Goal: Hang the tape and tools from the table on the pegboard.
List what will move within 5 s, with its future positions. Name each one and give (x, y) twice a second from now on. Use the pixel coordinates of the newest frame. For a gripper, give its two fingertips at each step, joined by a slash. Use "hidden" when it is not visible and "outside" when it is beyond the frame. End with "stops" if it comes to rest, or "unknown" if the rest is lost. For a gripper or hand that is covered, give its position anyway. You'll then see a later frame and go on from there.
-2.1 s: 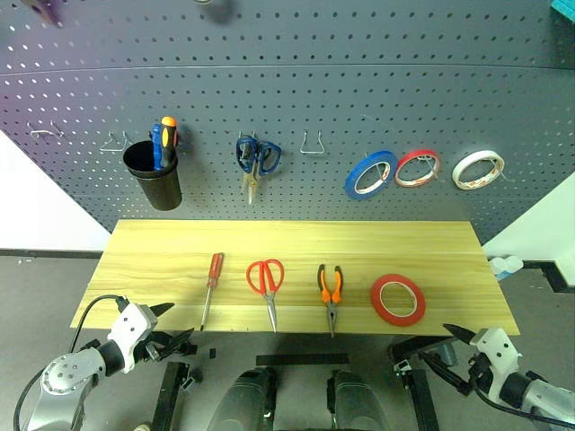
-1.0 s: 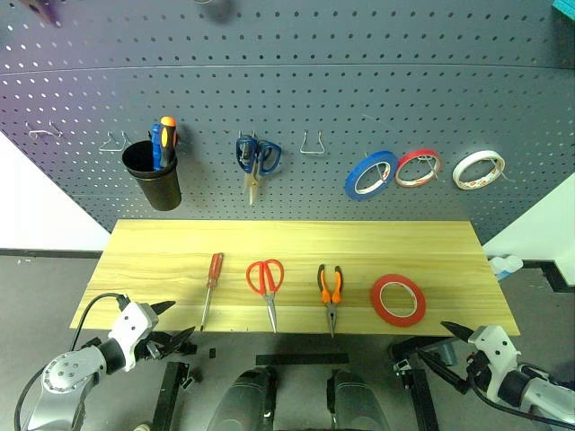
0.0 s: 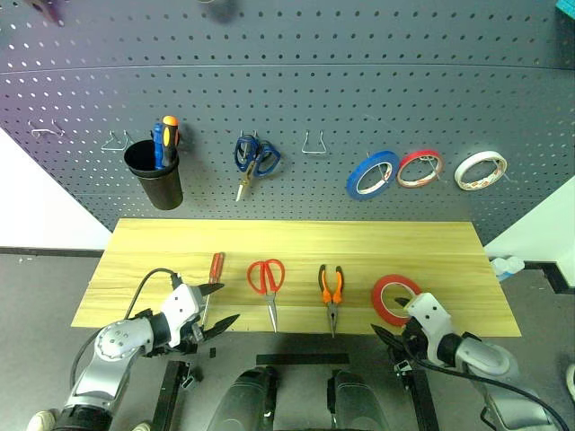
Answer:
large red tape roll: (398, 300) (396, 299) (396, 299) (394, 298) (395, 282) (408, 238) (419, 187) (415, 183) (412, 179) (416, 179) (409, 178)
left gripper: (225, 285)/(240, 314) (259, 280)/(270, 313) (265, 282)/(275, 316) (265, 283)/(275, 317) (267, 267)/(279, 300) (284, 227)/(300, 259) (312, 196)/(330, 231) (313, 197)/(331, 231) (313, 198)/(332, 231) (300, 202)/(319, 234) (254, 230)/(269, 256)
right gripper: (395, 299)/(371, 324) (392, 295)/(367, 317) (385, 297)/(362, 321) (381, 297)/(365, 312) (382, 293)/(376, 300) (392, 257)/(386, 264) (401, 205)/(393, 217) (408, 199)/(391, 218) (415, 194)/(389, 219) (407, 203)/(379, 232) (358, 247)/(337, 275)

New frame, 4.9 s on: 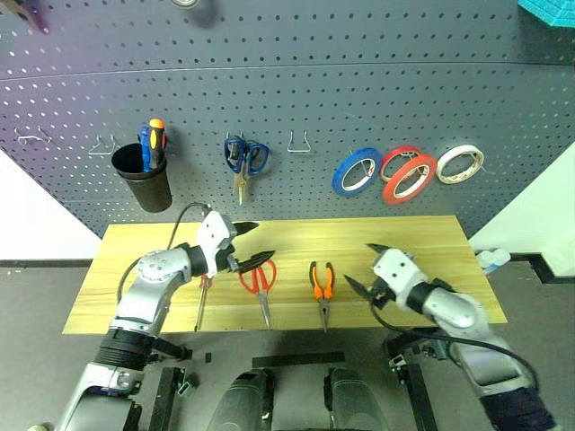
large red tape roll: (410, 179) (404, 177) (404, 175) (403, 175) (398, 174) (396, 172) (397, 172) (395, 171) (398, 171) (401, 172) (391, 170)
orange and black pliers: (323, 294) (321, 293) (318, 293) (317, 293) (316, 292) (315, 292) (315, 290) (313, 280) (296, 219) (269, 104) (271, 88)
red-handled scissors: (260, 289) (257, 288) (254, 289) (254, 289) (252, 289) (250, 289) stops
red-handled screwdriver: (203, 289) (201, 289) (199, 290) (198, 291) (196, 291) (194, 292) stops
left gripper: (259, 224)/(275, 251) (234, 251)/(245, 280) (230, 267)/(238, 298) (229, 274)/(235, 306) (230, 272)/(235, 304) (231, 269)/(236, 302) (231, 268)/(237, 301) (232, 267)/(238, 298) (226, 249)/(236, 279) (216, 198)/(237, 224) (214, 182)/(238, 206)
right gripper: (366, 244)/(344, 275) (329, 256)/(308, 274) (330, 268)/(308, 284) (329, 275)/(304, 285) (326, 279)/(302, 286) (323, 283)/(305, 288) (320, 283)/(307, 287) (314, 276)/(305, 279) (295, 223)/(286, 229) (268, 115)/(255, 121) (270, 95)/(256, 98)

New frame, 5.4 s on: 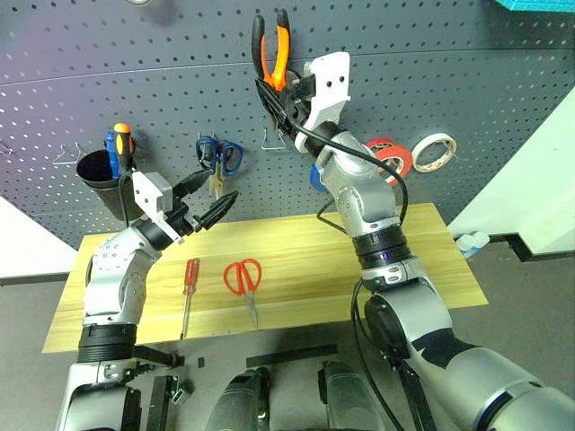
large red tape roll: (384, 169) (383, 169) (384, 169) (385, 168) (387, 170) (396, 173) (414, 175) (420, 173) stops
orange and black pliers: (273, 75) (268, 92) (268, 115) (271, 127) (277, 129) (287, 129) (304, 126) (306, 122) stops
red-handled scissors: (244, 288) (244, 288) (244, 288) (243, 288) (247, 287) (252, 286) (260, 282) (259, 280) (259, 279) (257, 279) (255, 274)
red-handled screwdriver: (189, 294) (189, 294) (188, 294) (188, 294) (191, 291) (196, 287) (205, 281) stops
left gripper: (213, 170)/(238, 191) (206, 168)/(233, 189) (205, 167)/(232, 189) (202, 172)/(228, 194) (188, 206)/(211, 226) (189, 250)/(214, 265) (213, 271)/(236, 294) (241, 277)/(266, 294) (248, 284)/(274, 293) (254, 289)/(260, 290) (252, 285)/(257, 286)
right gripper: (272, 79)/(256, 80) (267, 96)/(252, 98) (273, 105)/(249, 110) (293, 98)/(253, 117) (294, 165)/(264, 200) (301, 210)/(279, 246) (313, 228)/(299, 269) (323, 234)/(312, 277) (329, 233)/(316, 275) stops

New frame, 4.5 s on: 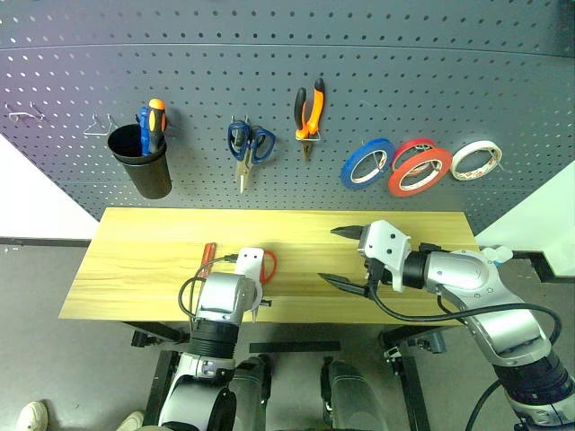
orange and black pliers: (308, 120) (307, 119) (307, 119) (311, 120) (310, 121) (310, 123) (308, 127) stops
red-handled scissors: (257, 279) (255, 274) (244, 260) (227, 233) (211, 189) (215, 167) (227, 168) (231, 174) (231, 171) (236, 168) (241, 167)
left gripper: (254, 289)/(260, 290) (252, 285)/(257, 286) (238, 271)/(244, 273) (223, 245)/(229, 247) (212, 204)/(219, 208) (217, 183)/(223, 187) (225, 182)/(231, 186) (220, 189)/(236, 193) (200, 220)/(229, 225) (187, 247)/(218, 254) (188, 264)/(214, 271)
right gripper: (331, 231)/(318, 273) (331, 230)/(318, 272) (351, 221)/(332, 262) (359, 208)/(340, 251) (346, 208)/(333, 257) (342, 197)/(329, 243) (341, 197)/(329, 241) (342, 203)/(327, 247) (342, 210)/(326, 253) (335, 224)/(319, 265) (333, 235)/(317, 274)

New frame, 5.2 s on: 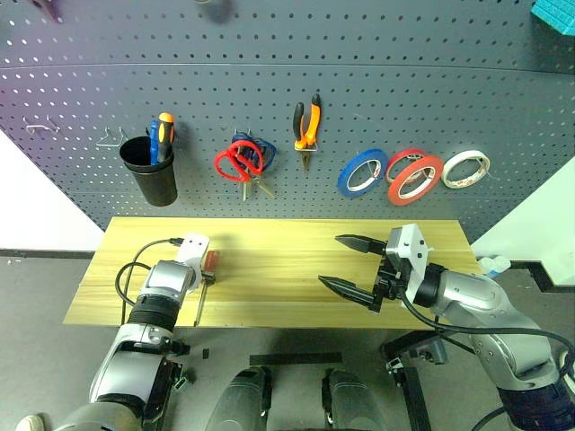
red-handled screwdriver: (207, 284) (204, 282) (200, 281) (203, 252) (209, 176) (115, 61) (115, 80) (134, 114) (152, 148) stops
left gripper: (190, 270)/(215, 277) (195, 273)/(212, 277) (196, 272)/(205, 275) (202, 245)/(210, 248) (209, 175)/(217, 182) (124, 59)/(132, 66) (108, 64)/(125, 73) (108, 81)/(138, 91) (108, 99)/(151, 109) (144, 159)/(179, 182) (174, 223)/(201, 251)
right gripper: (335, 237)/(318, 277) (336, 237)/(319, 277) (337, 238)/(320, 277) (335, 235)/(319, 276) (333, 218)/(318, 263) (343, 162)/(323, 211) (340, 164)/(322, 212) (339, 166)/(321, 214) (338, 169)/(319, 215) (360, 205)/(339, 246) (387, 247)/(364, 280)

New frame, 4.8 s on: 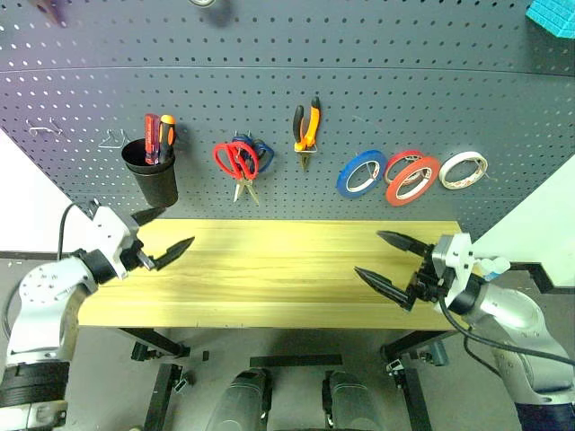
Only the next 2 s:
left gripper: (166, 208)/(195, 237) (185, 244)/(210, 272) (199, 258)/(221, 286) (203, 263)/(224, 291) (203, 263)/(224, 290)
right gripper: (376, 232)/(354, 268) (402, 270)/(379, 299) (410, 276)/(385, 303) (412, 279)/(387, 304) (409, 275)/(381, 299)

